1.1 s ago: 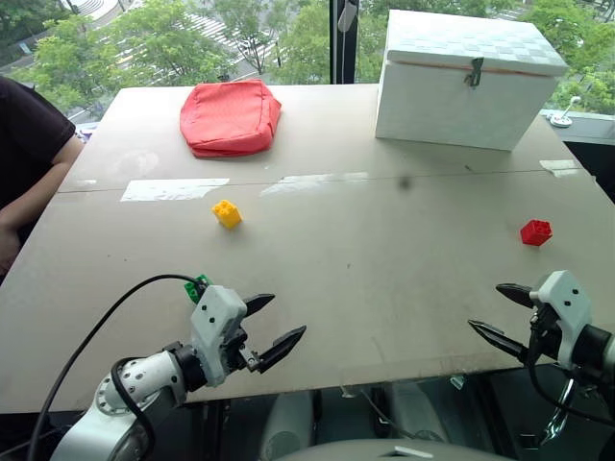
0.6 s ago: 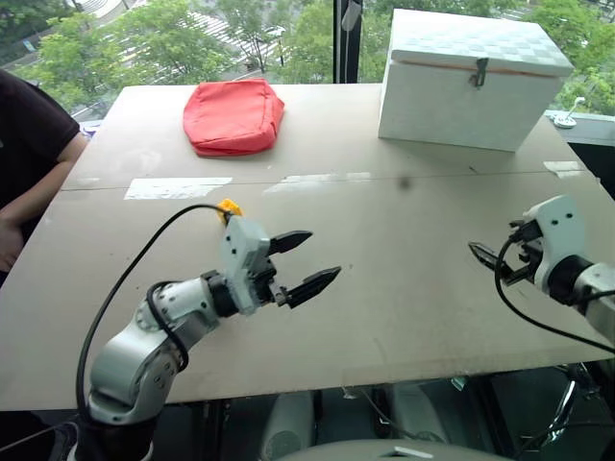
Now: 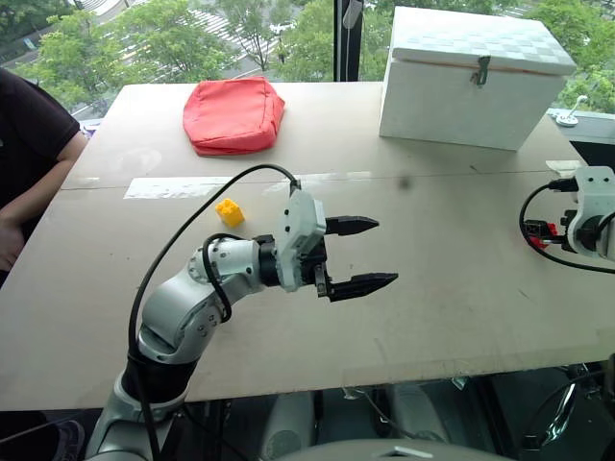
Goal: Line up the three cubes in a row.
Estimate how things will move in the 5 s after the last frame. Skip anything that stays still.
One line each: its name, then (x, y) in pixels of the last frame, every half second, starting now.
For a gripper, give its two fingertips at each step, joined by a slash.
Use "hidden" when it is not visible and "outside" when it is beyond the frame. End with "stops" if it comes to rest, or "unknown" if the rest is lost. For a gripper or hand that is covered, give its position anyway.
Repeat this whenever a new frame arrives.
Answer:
red cube: (536, 232) (536, 232) (468, 232) (383, 232) (382, 236) (380, 238) (380, 238) (380, 238) (381, 238) stops
green cube: hidden hidden hidden hidden hidden hidden hidden (198, 292) (204, 283) (254, 246) (307, 236)
left gripper: (380, 224)/(399, 275) (381, 231)/(397, 284) (349, 241)/(367, 290) (308, 251)/(329, 296) (297, 255)/(319, 302) (283, 247)/(307, 290) (226, 242)/(258, 270) (178, 265)/(205, 293) (207, 268)/(222, 290) (258, 236)/(270, 256) (313, 227)/(319, 249)
right gripper: (527, 222)/(524, 235) (518, 224)/(513, 233) (456, 222)/(453, 238) (380, 220)/(377, 244) (379, 222)/(379, 247) (376, 222)/(377, 252) (369, 216)/(374, 262) (375, 234)/(377, 299) (385, 234)/(381, 299) (406, 230)/(390, 287) (434, 257)/(413, 308)

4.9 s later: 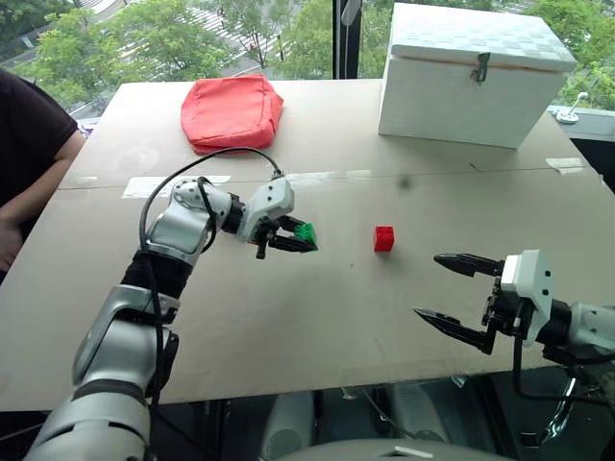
green cube: (306, 236) (314, 237) (322, 240) stops
yellow cube: hidden hidden hidden hidden (230, 211) (230, 211) (246, 221) (272, 236) (258, 243) (252, 240) (253, 240)
left gripper: (311, 227)/(318, 249) (320, 227)/(325, 249) (328, 228)/(331, 254) (320, 207)/(325, 240) (281, 182)/(295, 212) (229, 194)/(253, 215) (241, 209)/(254, 225) (271, 224)/(276, 244) (258, 230)/(261, 251) (252, 228)/(256, 248) (259, 219)/(259, 254)

